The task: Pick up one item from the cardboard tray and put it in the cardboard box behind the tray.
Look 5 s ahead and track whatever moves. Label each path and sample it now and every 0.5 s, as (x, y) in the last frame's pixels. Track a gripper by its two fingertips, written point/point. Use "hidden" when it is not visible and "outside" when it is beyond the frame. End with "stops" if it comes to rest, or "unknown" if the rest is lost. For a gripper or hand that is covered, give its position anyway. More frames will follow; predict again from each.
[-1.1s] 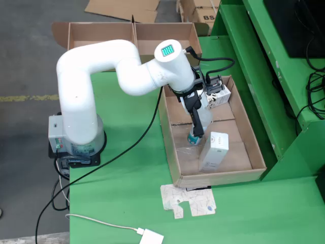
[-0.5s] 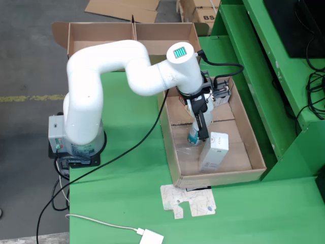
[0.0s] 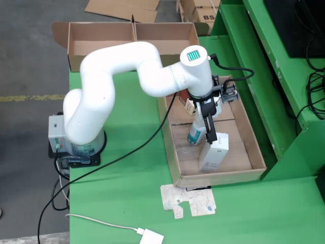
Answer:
black two-finger gripper: (211, 142)/(206, 116) (213, 146)/(208, 121) (215, 151)/(209, 125) (216, 155)/(211, 129) (219, 150)/(214, 124) (219, 151)/(213, 125) (218, 153)/(212, 127) (219, 155)/(214, 129) (221, 155)/(215, 129) (222, 158)/(216, 132) (222, 159)/(216, 133)

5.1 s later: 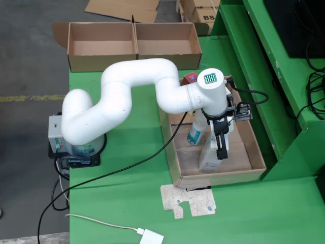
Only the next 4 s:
tall white carton: (213, 152) (213, 152) (214, 151) (214, 147) (214, 147) (214, 147) (214, 147) (213, 143) (218, 138)
black two-finger gripper: (222, 159)/(216, 133) (222, 159)/(216, 133) (221, 157)/(217, 135) (220, 153)/(217, 137) (220, 153)/(217, 137) (220, 153)/(217, 137) (220, 153)/(217, 137) (220, 149)/(216, 133) (224, 143)/(221, 128)

